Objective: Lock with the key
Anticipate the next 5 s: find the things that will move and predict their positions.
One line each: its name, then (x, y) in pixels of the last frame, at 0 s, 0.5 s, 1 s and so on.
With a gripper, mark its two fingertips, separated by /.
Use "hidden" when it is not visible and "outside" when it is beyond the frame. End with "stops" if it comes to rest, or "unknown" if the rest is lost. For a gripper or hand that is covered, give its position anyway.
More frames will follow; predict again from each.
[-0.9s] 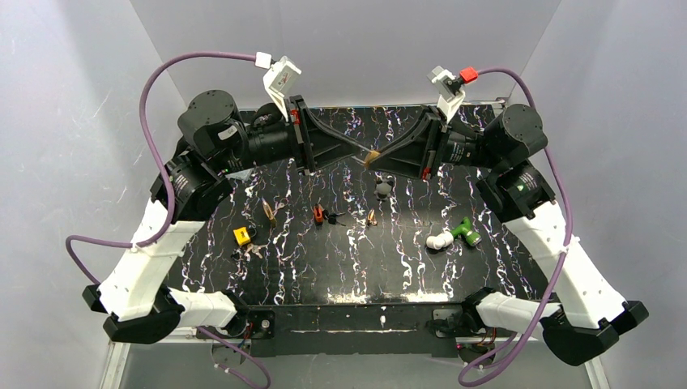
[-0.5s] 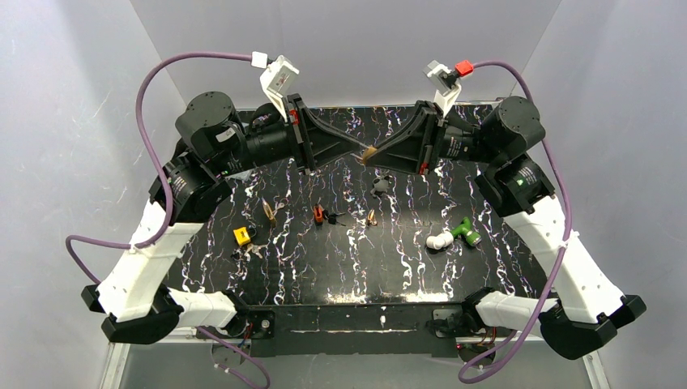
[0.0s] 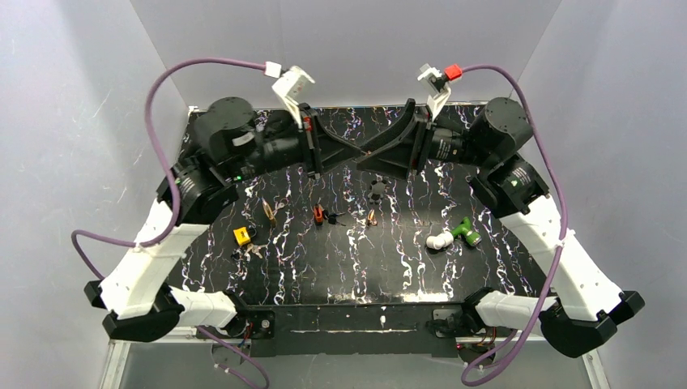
brass padlock: (364, 155) (354, 159) (356, 158) (358, 156) (358, 153) (361, 154) (381, 166) (400, 192) (403, 201) stops
black-headed keys: (377, 187) (354, 177) (357, 175) (365, 176) (377, 180) (381, 179) (409, 182) (417, 198) (418, 201) (417, 199) hidden
robot's left gripper: (360, 147)/(360, 147) (349, 150)/(350, 150) (349, 147)/(349, 147) (351, 146)/(351, 146) (350, 143)/(350, 143) (349, 138)/(349, 138) (376, 149)/(376, 149) (403, 189)/(403, 189) (399, 194)/(406, 193) (379, 178)/(403, 176) (359, 163)/(386, 164)
robot's right gripper: (356, 163)/(357, 149) (379, 170)/(384, 157) (370, 168)/(375, 159) (358, 172)/(364, 165) (364, 164)/(364, 164) (373, 168)/(373, 168) (408, 168)/(408, 168) (418, 190)/(418, 190) (420, 192)/(420, 192) (414, 189)/(416, 190) (407, 187)/(415, 190)

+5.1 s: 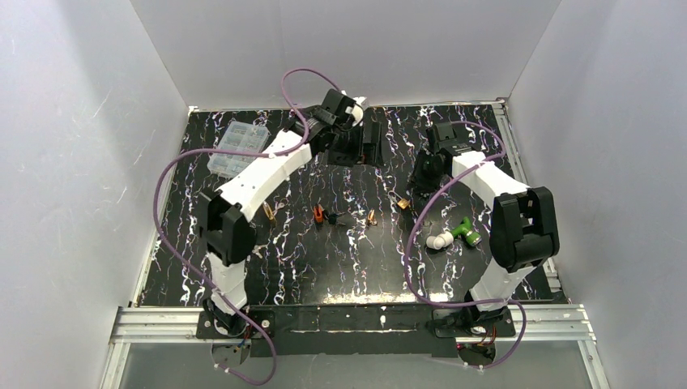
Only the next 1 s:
robot's left gripper: (356, 164)/(383, 166) (327, 160)/(358, 163) (289, 151)/(324, 157)
robot's right gripper: (407, 187)/(415, 191) (403, 166)/(416, 172) (411, 149)/(426, 154)

